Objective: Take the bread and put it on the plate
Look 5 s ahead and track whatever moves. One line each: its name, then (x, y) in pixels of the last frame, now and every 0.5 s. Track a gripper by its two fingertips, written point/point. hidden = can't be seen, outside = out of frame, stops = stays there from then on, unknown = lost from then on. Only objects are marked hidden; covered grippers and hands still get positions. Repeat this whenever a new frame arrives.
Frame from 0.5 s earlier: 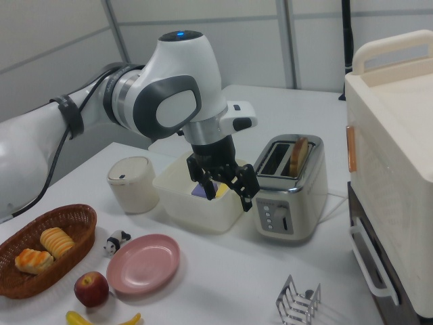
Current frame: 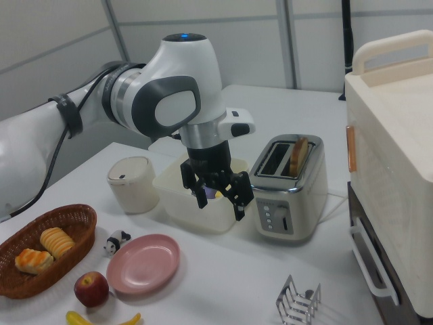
slice of toast bread: (298, 162) (298, 162) (298, 162) (298, 162) (298, 162) (298, 162) (298, 162) (298, 162) (298, 161) (298, 159) (291, 153)
gripper: (240, 218)/(206, 207) (240, 218)/(206, 207) (241, 217)/(206, 207) (255, 202)/(221, 194) (269, 187)/(237, 178) (291, 170)/(260, 160) (306, 165)/(276, 155) (307, 168)/(281, 159) (300, 164)/(291, 160) (296, 161)/(294, 160) (295, 148)/(293, 147)

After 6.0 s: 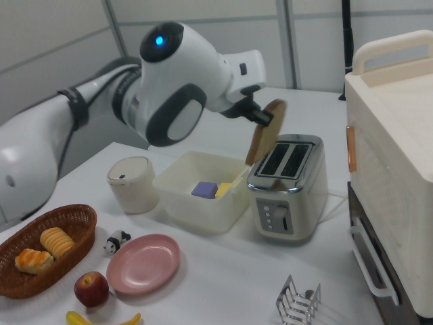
slice of toast bread: (266, 133) (226, 166) (187, 199) (161, 220) (144, 232) (134, 239) (130, 241) (126, 243) (131, 250) (140, 259) (147, 266)
gripper: (265, 123)/(262, 122) (221, 158)/(219, 156) (185, 186)/(182, 185) (167, 208)/(165, 207) (147, 217)/(145, 217) (140, 225)/(137, 225) (135, 226)/(133, 225) (131, 224)/(129, 224) (139, 226)/(126, 223) (167, 223)/(138, 217) (186, 205)/(156, 197)

